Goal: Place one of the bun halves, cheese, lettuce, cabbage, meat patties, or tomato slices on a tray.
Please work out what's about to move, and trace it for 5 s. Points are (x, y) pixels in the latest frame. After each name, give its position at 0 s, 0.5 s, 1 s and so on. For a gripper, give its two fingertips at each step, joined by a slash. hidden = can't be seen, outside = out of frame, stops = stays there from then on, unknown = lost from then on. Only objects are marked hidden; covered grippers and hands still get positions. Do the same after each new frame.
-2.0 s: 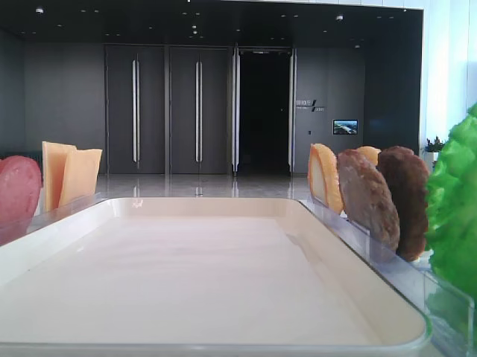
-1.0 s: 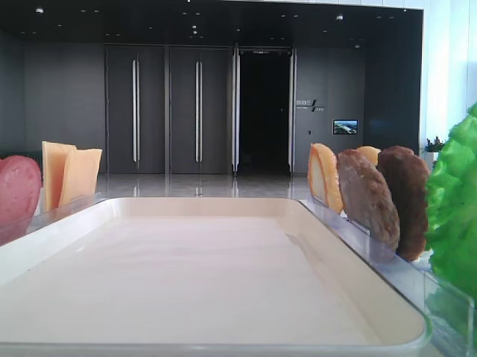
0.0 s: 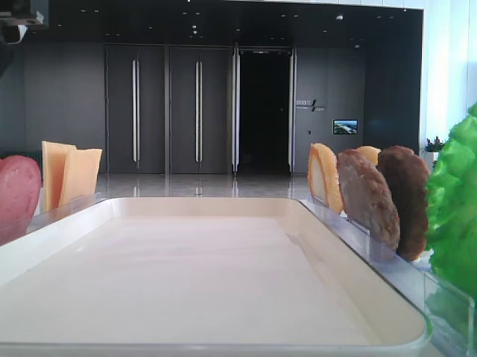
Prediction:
toasted bun half: hidden hidden hidden hidden hidden hidden (2, 87) hidden hidden hidden (107, 57)
robot's left gripper: outside outside outside outside outside outside outside outside outside outside (89, 30)/(103, 17)

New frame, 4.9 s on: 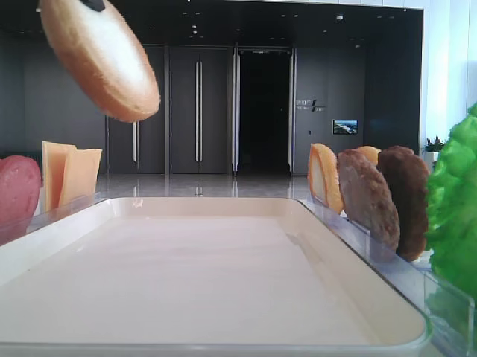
toasted bun half: (101, 55) (141, 69) (167, 79) (222, 144) (215, 177) (206, 208) (210, 215) (215, 220) (215, 226) (207, 233) (206, 234)
robot's left gripper: (77, 32)/(91, 21) (116, 47)/(128, 32) (144, 58)/(155, 45) (200, 123)/(210, 110) (219, 159)/(230, 146) (183, 183)/(195, 170) (191, 181)/(203, 170) (195, 180)/(207, 169) (201, 197)/(213, 185) (184, 211)/(197, 200) (185, 211)/(197, 200)

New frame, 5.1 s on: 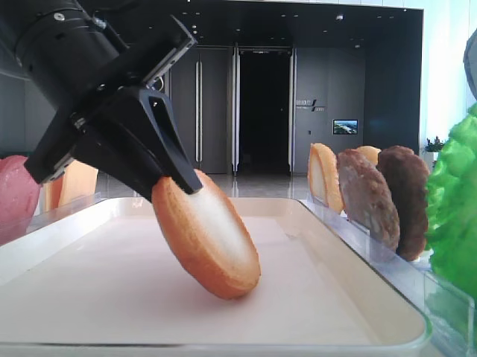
toasted bun half: (206, 234) (204, 238) (185, 245) (165, 252) (158, 254) (147, 259) (150, 259) (171, 258) (185, 260) (179, 274) (174, 285)
robot's left gripper: (185, 211)/(197, 200) (176, 218)/(199, 197) (147, 239)/(204, 193) (109, 258)/(178, 212) (111, 258)/(181, 212) (84, 270)/(161, 228) (99, 265)/(171, 224) (129, 263)/(199, 219) (137, 260)/(206, 217) (102, 277)/(190, 230) (93, 276)/(187, 227)

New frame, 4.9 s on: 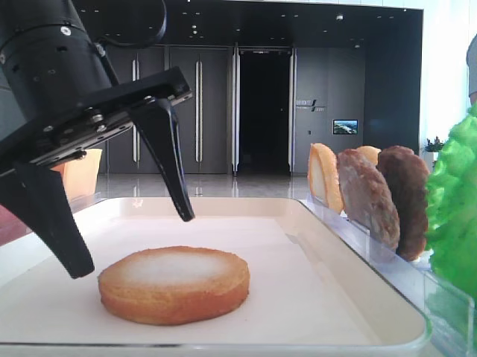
robot's left gripper: (93, 280)/(187, 232) (131, 189)/(210, 145) (86, 89)/(148, 74) (43, 88)/(101, 80) outside/(4, 89) outside outside outside stops

